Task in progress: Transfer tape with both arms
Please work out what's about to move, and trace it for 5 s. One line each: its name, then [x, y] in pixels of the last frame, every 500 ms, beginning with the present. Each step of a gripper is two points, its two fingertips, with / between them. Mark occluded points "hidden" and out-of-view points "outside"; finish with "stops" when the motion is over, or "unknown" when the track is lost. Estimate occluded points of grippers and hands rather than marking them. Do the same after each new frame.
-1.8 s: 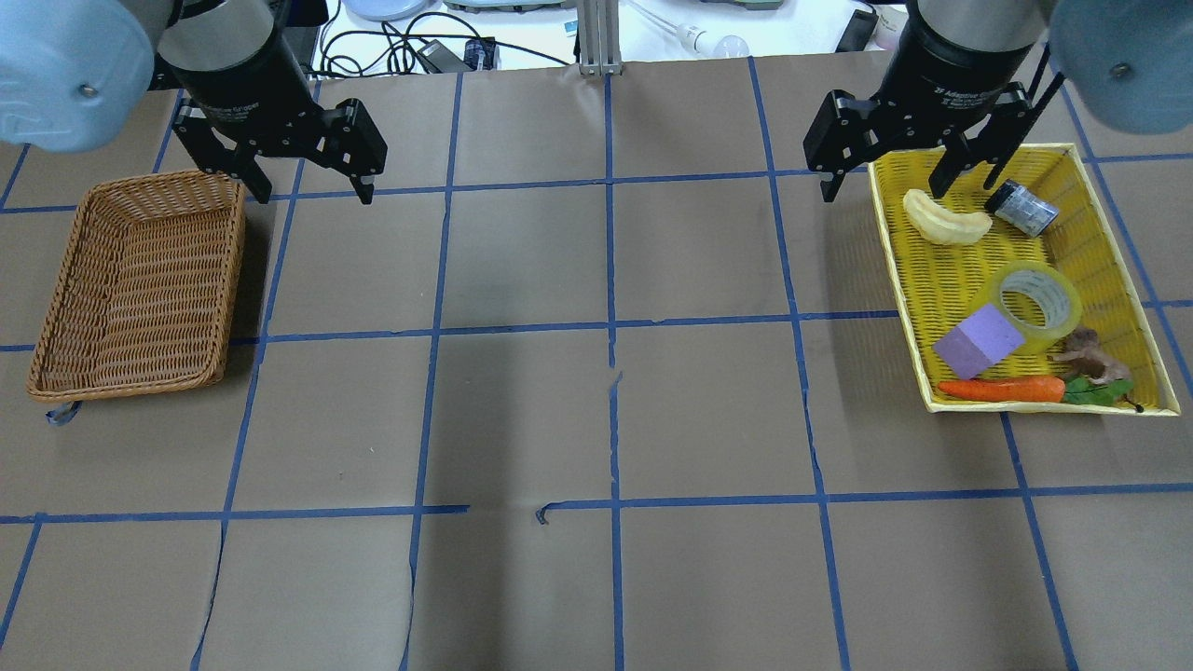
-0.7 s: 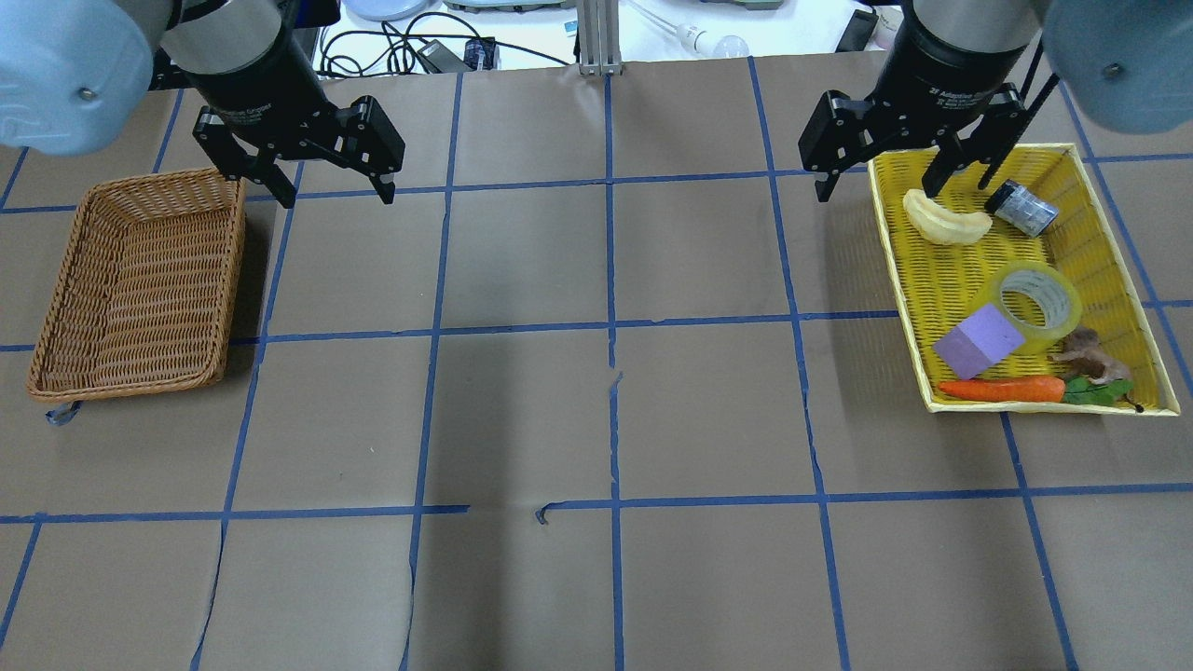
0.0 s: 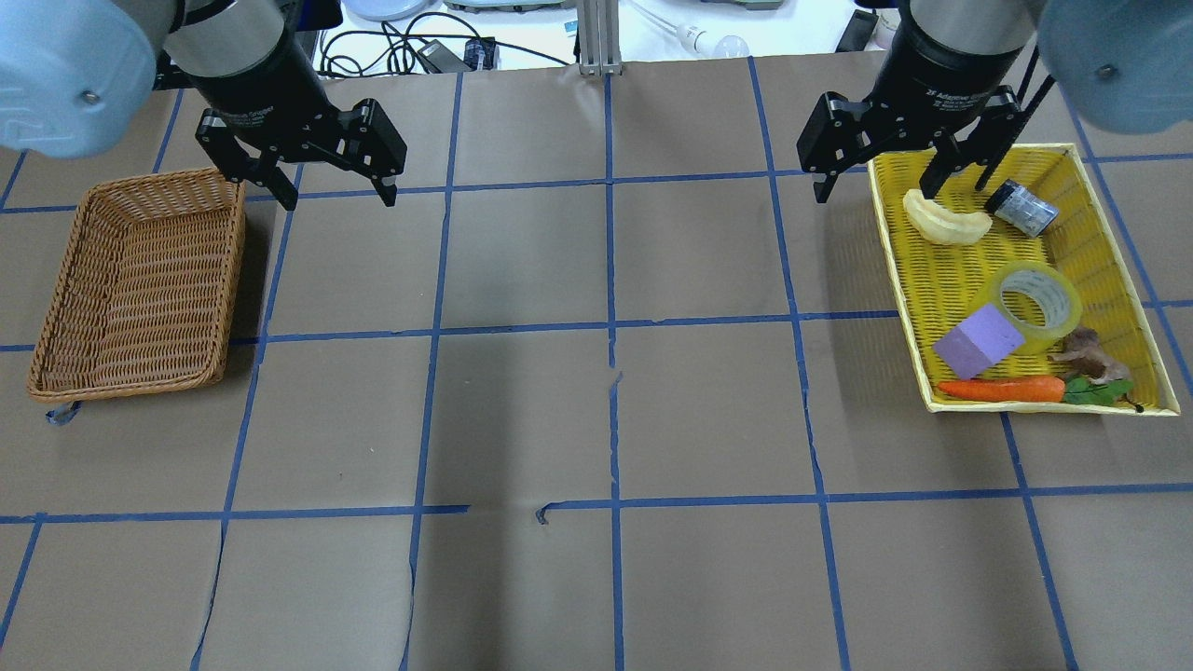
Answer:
robot's right gripper: [823, 195]/[920, 191] [824, 192]/[921, 189] [826, 192]/[924, 188] [826, 193]/[923, 190] [825, 194]/[922, 191] [826, 194]/[923, 191] [828, 190]/[925, 187] [841, 183]/[936, 178] [904, 175]/[993, 163] [1023, 206]/[1092, 184] [1043, 260]/[1096, 233]

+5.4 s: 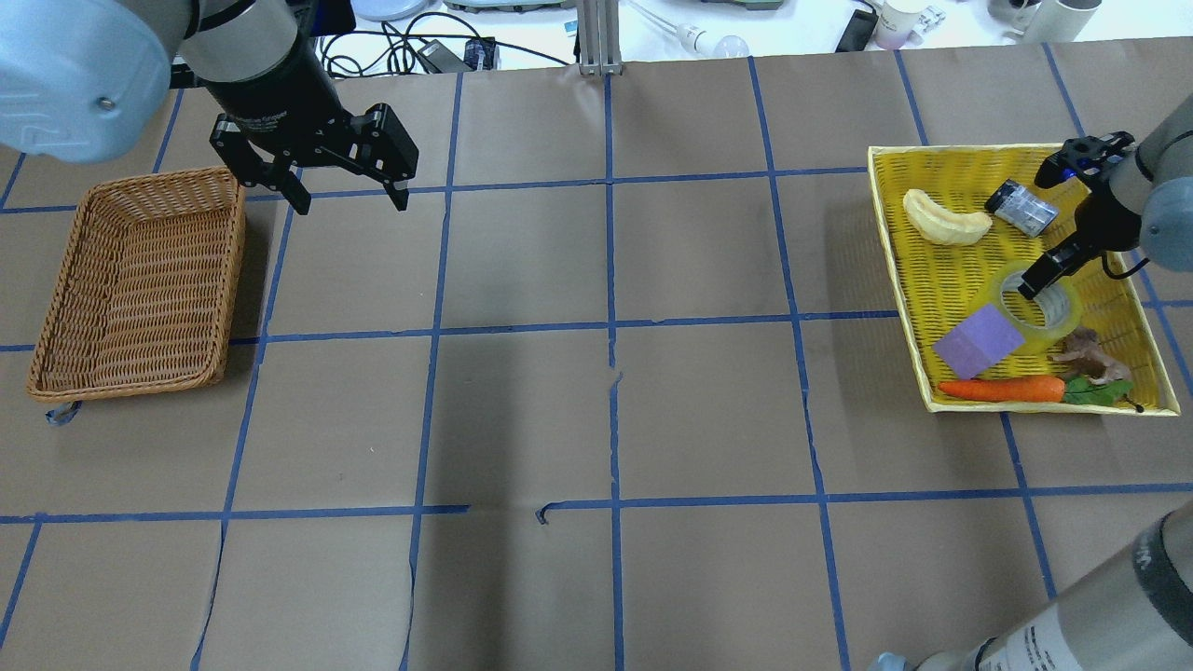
yellow tape roll: [1035, 304] [1010, 267] [985, 231] [960, 195] [832, 201] [695, 211] [614, 219] [612, 224] stops
robot's left gripper: [311, 207]/[400, 202] [311, 208]/[400, 203] [311, 208]/[400, 202] [311, 207]/[400, 202] [311, 204]/[400, 199] [308, 203]/[397, 198] [306, 203]/[395, 198] [307, 204]/[395, 198] [309, 195]/[397, 188] [323, 177]/[409, 171] [409, 167]/[490, 162]
robot's right gripper: [1028, 290]/[1070, 266] [1044, 290]/[1056, 282] [1057, 244]/[1069, 237] [990, 174]/[1002, 166] [824, 173]/[838, 168] [686, 197]/[700, 194] [635, 215]/[648, 213] [622, 220]/[656, 215] [617, 187]/[682, 178] [718, 134]/[797, 130] [799, 145]/[891, 142]

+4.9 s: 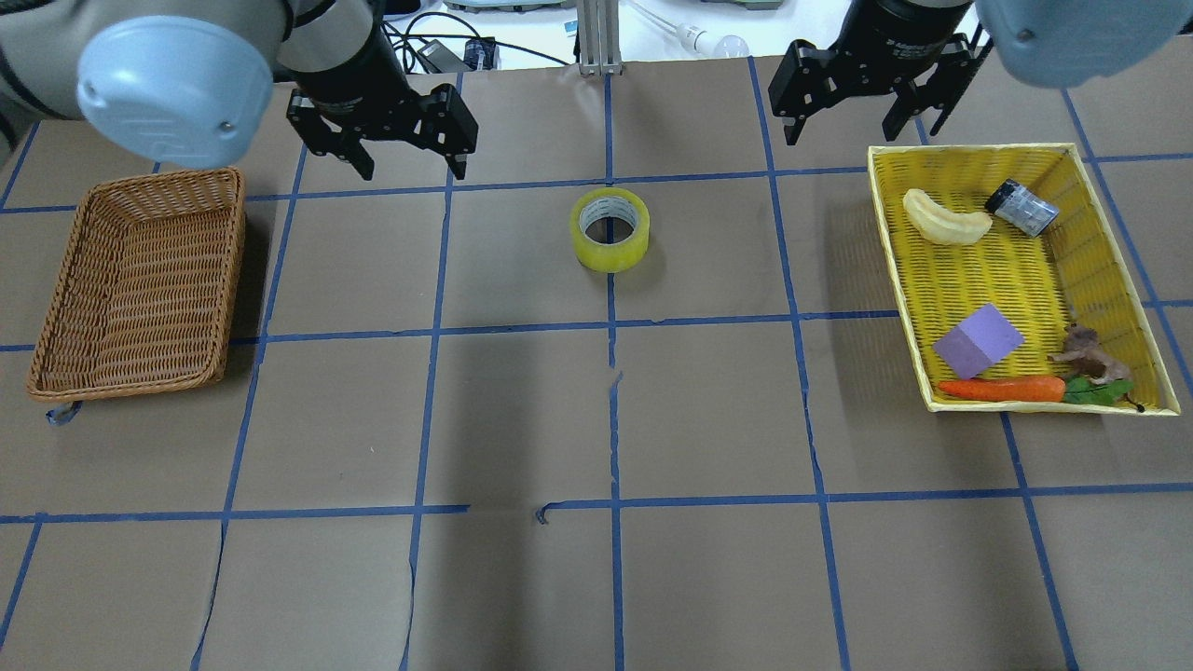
yellow tape roll: [610, 229] [610, 229] [610, 229] [609, 230] [607, 230] [606, 231] [520, 222] [400, 196] [223, 223] [157, 273] [153, 293]
robot's left gripper: [377, 173]/[460, 170] [488, 165]/[557, 154] [519, 191]/[580, 182] [540, 206]/[597, 197] [546, 226]/[602, 218] [562, 243]/[584, 241] [526, 229]/[541, 228] [366, 202]/[382, 201] [178, 221]/[192, 223] [122, 272]/[136, 274] [117, 280]/[134, 284]
robot's right gripper: [793, 138]/[883, 134] [802, 154]/[896, 150] stops

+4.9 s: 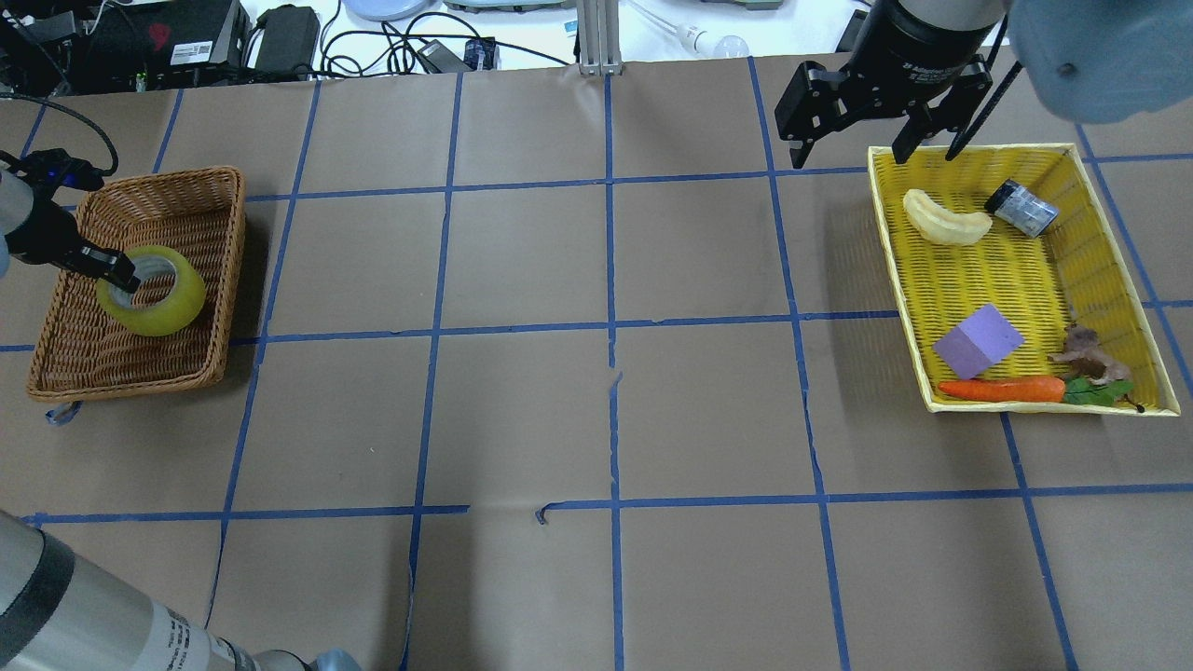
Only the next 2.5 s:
robot's left gripper: [119, 282]/[133, 285] [82, 255]/[137, 267] [123, 208]/[191, 213] [206, 206]/[281, 203] [275, 189]/[361, 185] [302, 189]/[390, 186]

